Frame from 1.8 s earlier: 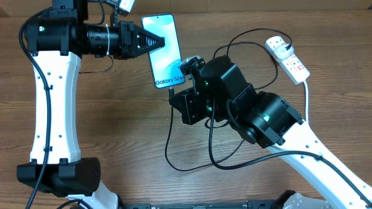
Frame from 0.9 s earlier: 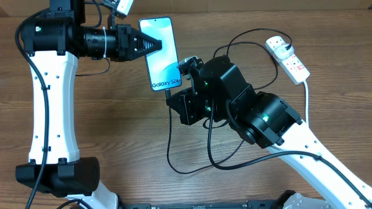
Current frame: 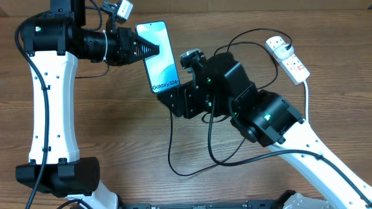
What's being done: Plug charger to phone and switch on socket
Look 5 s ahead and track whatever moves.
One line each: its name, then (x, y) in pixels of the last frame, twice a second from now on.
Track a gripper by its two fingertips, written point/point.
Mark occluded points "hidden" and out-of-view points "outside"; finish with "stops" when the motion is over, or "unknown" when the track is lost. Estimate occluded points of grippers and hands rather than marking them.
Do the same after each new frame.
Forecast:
blue-screen Galaxy smartphone: (158, 57) (162, 71) (171, 79) (180, 83) (179, 89) stops
black charger cable plug: (169, 96) (166, 104) (169, 109) (177, 110) (176, 114) (174, 115) stops
robot's left gripper: (155, 50)/(155, 50) (148, 62)/(148, 62) (177, 77)/(177, 77) (180, 78)/(180, 78) (176, 83)/(178, 83) (163, 85)/(175, 85) (149, 69)/(171, 68) (117, 33)/(150, 34) (117, 36)/(149, 37) stops
robot's right gripper: (163, 96)/(179, 89) (203, 77)/(232, 79) (236, 69)/(264, 80) (233, 74)/(260, 84) (233, 74)/(260, 85) (233, 74)/(260, 85) (233, 68)/(260, 79) (292, 41)/(318, 58) (306, 42)/(330, 57) (303, 54)/(326, 68) (298, 51)/(319, 66)

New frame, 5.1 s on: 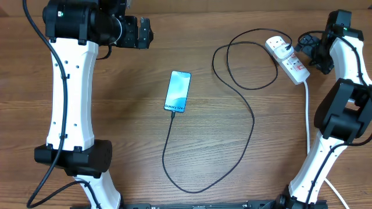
robot's right gripper: (298, 51)/(319, 66) (296, 55)/(316, 70) (296, 55)/(316, 71) (296, 57)/(315, 72) (294, 56)/(314, 72) (294, 57)/(313, 72) (292, 58)/(311, 73) (290, 61)/(310, 76) (317, 40)/(340, 59) (333, 60)/(367, 85) (323, 118)/(359, 138)

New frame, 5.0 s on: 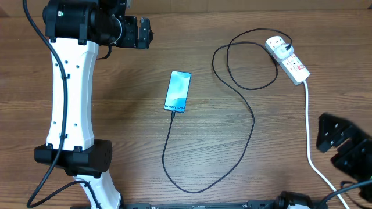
robot's right gripper: (323, 118)/(359, 138) (311, 126)/(345, 146) (311, 126)/(345, 146) (307, 128)/(342, 146) (297, 139)/(333, 145) (272, 131)/(304, 127) (260, 121)/(290, 115) (258, 119)/(288, 112) (258, 121)/(289, 113) stops

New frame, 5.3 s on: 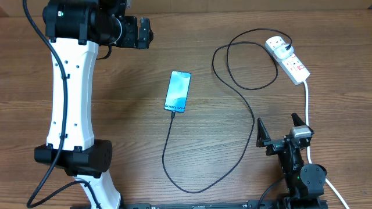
robot's left gripper: (116, 36)/(149, 37) (116, 36)/(149, 37) (116, 41)/(149, 42) (110, 77)/(143, 79) (97, 97)/(132, 98) (96, 105)/(131, 107) (86, 122)/(121, 121) (82, 125)/(117, 122) (84, 121)/(118, 119) (85, 125)/(116, 120) (85, 126)/(117, 121)

